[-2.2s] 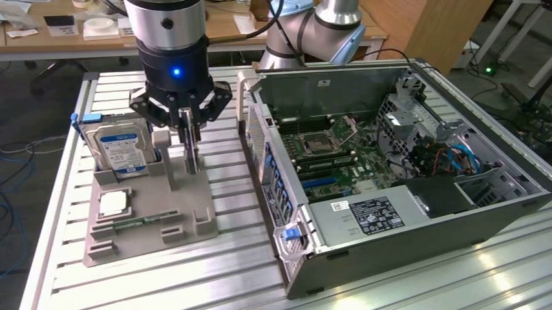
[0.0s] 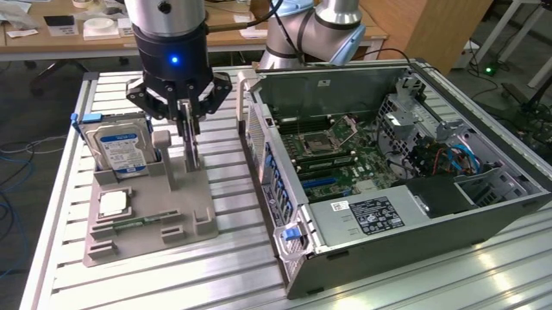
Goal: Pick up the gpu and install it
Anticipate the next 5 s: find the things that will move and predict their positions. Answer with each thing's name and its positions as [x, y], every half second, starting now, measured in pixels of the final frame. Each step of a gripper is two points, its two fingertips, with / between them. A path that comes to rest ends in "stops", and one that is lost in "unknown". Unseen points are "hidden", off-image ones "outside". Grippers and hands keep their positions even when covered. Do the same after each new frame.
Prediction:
graphics card: [189, 136] [189, 134] [188, 132] [188, 131] [188, 129] [188, 128] [187, 127] [187, 126] [187, 124] stops
gripper: [195, 132]/[183, 134] [195, 130]/[182, 131] [194, 128]/[182, 129] [194, 127]/[182, 128] [194, 126]/[182, 127] [194, 125]/[181, 127] [194, 124]/[181, 125] [194, 123]/[181, 124] [194, 121]/[181, 122] stops

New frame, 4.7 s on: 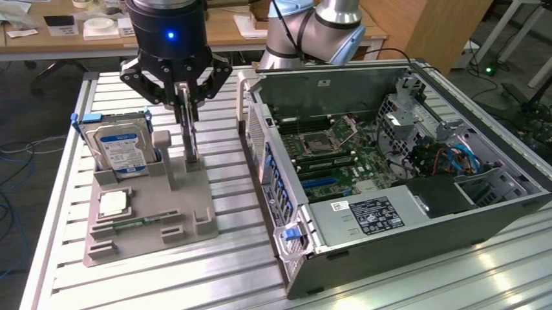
graphics card: [187, 122] [186, 120] [186, 119] [186, 118] [186, 116] [186, 115] [185, 114] [185, 113] [185, 111] stops
gripper: [193, 119]/[180, 120] [193, 117]/[180, 119] [193, 116]/[180, 118] [193, 115]/[180, 117] [193, 114]/[180, 116] [193, 114]/[179, 115] [193, 113]/[179, 114] [192, 112]/[179, 113] [192, 110]/[179, 112] stops

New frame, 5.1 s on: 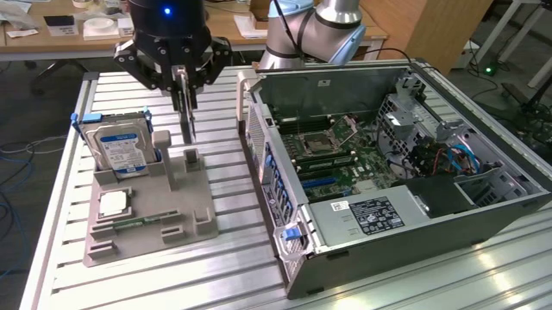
graphics card: [185, 107] [184, 104] [184, 102] [184, 99] [183, 98] [183, 97] [183, 94] [182, 90] [181, 86] stops
gripper: [192, 107]/[178, 108] [192, 105]/[178, 106] [191, 104]/[178, 105] [191, 101]/[177, 102] [191, 100]/[177, 101] [191, 99]/[177, 100] [190, 97]/[176, 98] [190, 92]/[176, 93] [189, 89]/[175, 90] stops

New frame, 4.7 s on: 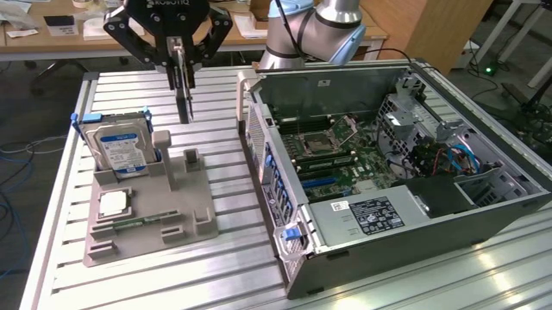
graphics card: [180, 82] [181, 81] [183, 81] [184, 80] [186, 80] [191, 80] [196, 79] [199, 79] [205, 79] [209, 78] [211, 78]
gripper: [189, 86]/[175, 88] [189, 86]/[175, 87] [189, 86]/[175, 87] [190, 86]/[176, 87] [194, 85]/[179, 86] [198, 85]/[184, 86] [202, 85]/[188, 86] [205, 84]/[191, 85] [210, 84]/[196, 85] [213, 84]/[199, 85] [215, 84]/[201, 85]

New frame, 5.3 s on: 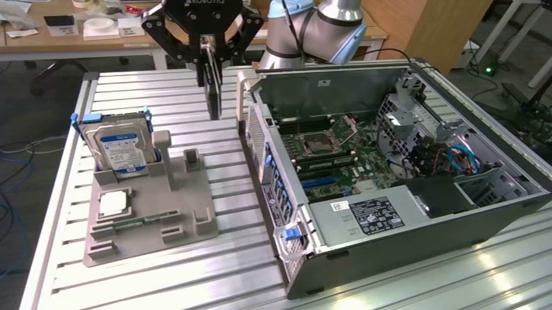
graphics card: [212, 78] [215, 78] [217, 78] [219, 78] [222, 77] [224, 77] [227, 77] [231, 77] [234, 77] [237, 77] [241, 77]
gripper: [216, 83]/[202, 85] [218, 83]/[205, 84] [221, 83]/[207, 84] [223, 83]/[209, 84] [225, 83]/[211, 84] [227, 83]/[213, 84] [230, 83]/[217, 84] [234, 82]/[220, 83] [236, 82]/[223, 83] [239, 82]/[226, 83] [242, 82]/[229, 83]

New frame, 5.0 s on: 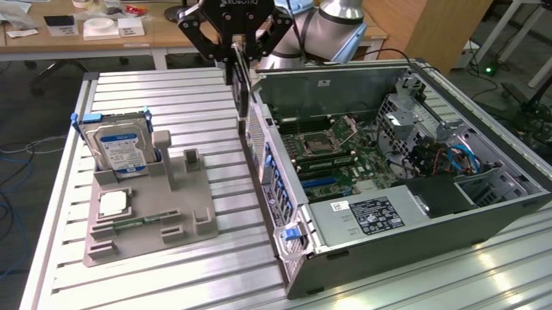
graphics card: [241, 77] [244, 77] [247, 76] [250, 76] [254, 76] [260, 75] [266, 75] [271, 75] [275, 75] [278, 74] [282, 74]
gripper: [242, 82]/[229, 83] [245, 82]/[232, 83] [247, 81]/[234, 82] [250, 81]/[237, 82] [253, 81]/[241, 82] [263, 80]/[251, 81] [266, 80]/[254, 81] [270, 80]/[257, 81] [273, 80]/[261, 81] [276, 79]/[264, 80] [279, 79]/[267, 80]

